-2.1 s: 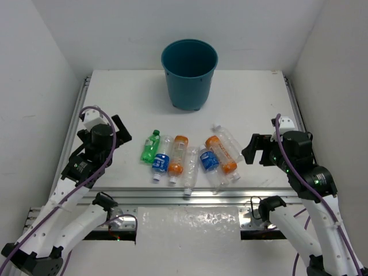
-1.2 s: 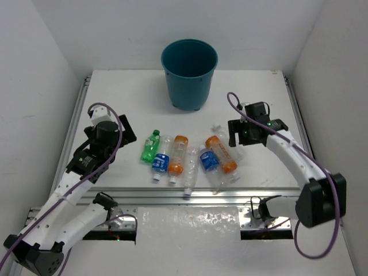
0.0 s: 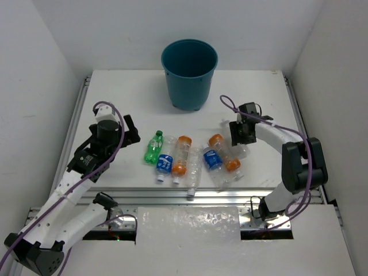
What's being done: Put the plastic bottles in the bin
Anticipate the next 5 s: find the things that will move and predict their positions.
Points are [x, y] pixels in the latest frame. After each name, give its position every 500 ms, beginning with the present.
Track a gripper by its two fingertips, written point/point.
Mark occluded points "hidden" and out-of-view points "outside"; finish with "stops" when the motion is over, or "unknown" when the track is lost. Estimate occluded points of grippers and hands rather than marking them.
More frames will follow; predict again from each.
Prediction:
clear plastic bottle: [235, 139] [231, 122] [206, 127] [208, 128] [203, 126] [195, 101] [177, 38] [195, 72] [184, 78] [183, 79] hidden
orange-label bottle: [226, 155] [226, 155] [226, 155] [226, 155] [226, 155] [226, 155] [226, 155] [226, 155] [226, 155] [230, 154] [227, 143]
robot's left gripper: [115, 135]/[136, 130] [127, 134]/[147, 130] [183, 129]/[193, 133] [198, 126]/[205, 135] [205, 126]/[209, 132] [192, 94]/[197, 94] [173, 28]/[179, 26] [175, 39]/[195, 35] [138, 61]/[160, 56] [146, 101]/[166, 100] [180, 107]/[194, 110]
robot's right gripper: [234, 144]/[243, 142] [233, 133]/[243, 132] [206, 142]/[208, 137] [205, 145]/[206, 140] [202, 148]/[203, 143] [207, 142]/[219, 133] [223, 141]/[241, 136] [222, 150]/[241, 146] [226, 155]/[237, 152] [228, 160]/[238, 158] [228, 140]/[238, 139]

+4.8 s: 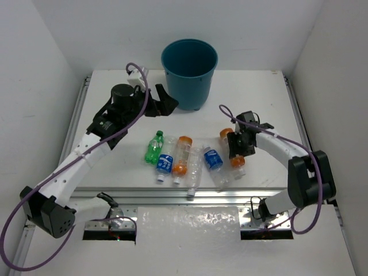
orange-label bottle: [233, 151] [221, 134] [214, 120] [179, 39] [188, 62] [193, 75] [193, 75] [193, 75] [193, 75] [193, 75] [195, 74]
blue-label bottle: [216, 166] [216, 166] [216, 166] [216, 166] [216, 166] [217, 166] [222, 148] [220, 139] [204, 96] [187, 58] [185, 67]
robot's left gripper: [161, 102]/[179, 103] [203, 116]/[215, 122] [219, 114]/[223, 116] [174, 29]/[182, 26] [169, 36]/[189, 33] [135, 82]/[155, 76] [164, 127]/[181, 127] [215, 140]/[224, 149] [216, 104]/[224, 106] [178, 36]/[194, 32] [163, 40]/[183, 34]
robot's right gripper: [231, 156]/[241, 155] [216, 133]/[224, 129] [213, 136]/[220, 130] [230, 142]/[248, 136] [222, 152]/[239, 150] [214, 173]/[227, 169] [220, 170]/[230, 166] [216, 158]/[222, 152] [220, 155]/[236, 146] [229, 160]/[248, 152] [212, 163]/[230, 161]

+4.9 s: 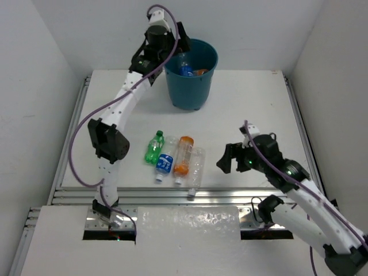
clear plastic bottle: [195, 171] [195, 171] [197, 172] [206, 170] [210, 158] [205, 128] [196, 87] [188, 54] [191, 63] stops
orange-label bottle: [183, 159] [182, 159] [182, 159] [183, 159] [183, 159] [183, 159] [183, 159] [183, 159] [183, 159] [184, 159] [190, 161]
robot's left gripper: [169, 43]/[189, 38] [130, 82]/[148, 79] [140, 120]/[159, 118] [148, 125]/[165, 125] [198, 147]/[209, 155] [214, 140]/[220, 145] [167, 41]/[178, 37] [170, 40]/[192, 34] [121, 64]/[144, 56] [121, 117]/[143, 113] [123, 123]/[145, 119]
robot's right gripper: [217, 163]/[235, 159] [198, 165]/[216, 166] [193, 167]/[209, 168] [208, 169]/[212, 169] [207, 162]/[211, 157] [206, 169]/[216, 152] [230, 157]/[248, 147] [227, 159]/[246, 150] [196, 160]/[215, 159] [183, 153]/[202, 155] [183, 159]/[201, 159]

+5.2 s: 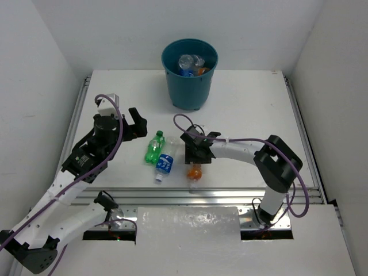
clear plastic bottle: [191, 63] [191, 63] [191, 63] [191, 63] [191, 63] [191, 63] [201, 57] [203, 56] stops
orange-label bottle: [196, 163] [203, 158] [207, 160] [178, 93] [148, 17] [160, 30] [173, 56] [176, 64] stops
blue-label bottle: [166, 158] [166, 158] [166, 158] [166, 158] [166, 158] [166, 158] [166, 158] [166, 158] [167, 158] [175, 160] [194, 165]
robot's left gripper: [124, 123]/[146, 120] [168, 138]/[183, 141] [207, 149]/[213, 155] [187, 103]/[196, 104] [128, 0]/outside [154, 19]/[163, 16] [154, 28]/[175, 23] [117, 95]/[138, 87] [104, 130]/[126, 123] [105, 129]/[127, 123] [133, 129]/[151, 127]
robot's right gripper: [189, 162]/[201, 162] [200, 161]/[206, 158] [202, 168]/[205, 160] [216, 161]/[231, 146] [233, 159]/[251, 147] [231, 160]/[249, 148] [222, 157]/[240, 145] [196, 152]/[214, 147] [164, 148]/[183, 149] [166, 157]/[184, 157] [190, 168]/[202, 164]

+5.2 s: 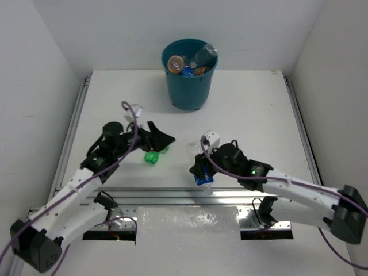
blue-label bottle: [200, 166] [206, 167] [207, 98] hidden [198, 66] [198, 69] stops
green soda bottle: [154, 148] [154, 148] [154, 148] [154, 148] [154, 148] [154, 148] [154, 148] [156, 147] [157, 136] [163, 83] [176, 4]
robot's left gripper: [163, 138]/[175, 140] [207, 155]/[210, 161] [203, 95]/[211, 97] [184, 18]/[197, 17] [181, 28]/[206, 28] [130, 83]/[155, 77] [143, 140]/[162, 141] [151, 150]/[162, 150] [155, 143]/[163, 143] [153, 92]/[162, 91] [166, 12]/[177, 11]
robot's right gripper: [191, 169]/[200, 160] [197, 176]/[201, 161] [218, 161]/[234, 145] [245, 162]/[263, 150] [239, 167]/[255, 154] [235, 167]/[252, 155] [231, 173]/[246, 159] [230, 174]/[244, 160] [231, 175]/[246, 161] [235, 173]/[250, 160] [236, 173]/[251, 160]

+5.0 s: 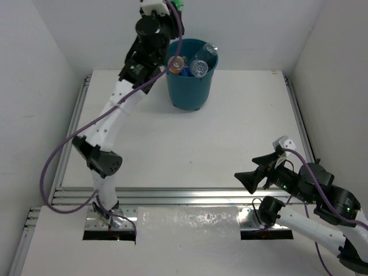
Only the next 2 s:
green soda bottle: [175, 3] [179, 18] [181, 39] [180, 44] [180, 49]
robot's left gripper: [166, 12]/[177, 11] [175, 28]/[185, 28] [176, 25]/[193, 26] [131, 42]/[155, 35] [102, 129]/[124, 121]
robot's right gripper: [236, 173]/[251, 160] [236, 175]/[250, 162] [232, 174]/[247, 161] [239, 162]/[259, 152] [259, 151]/[284, 146]

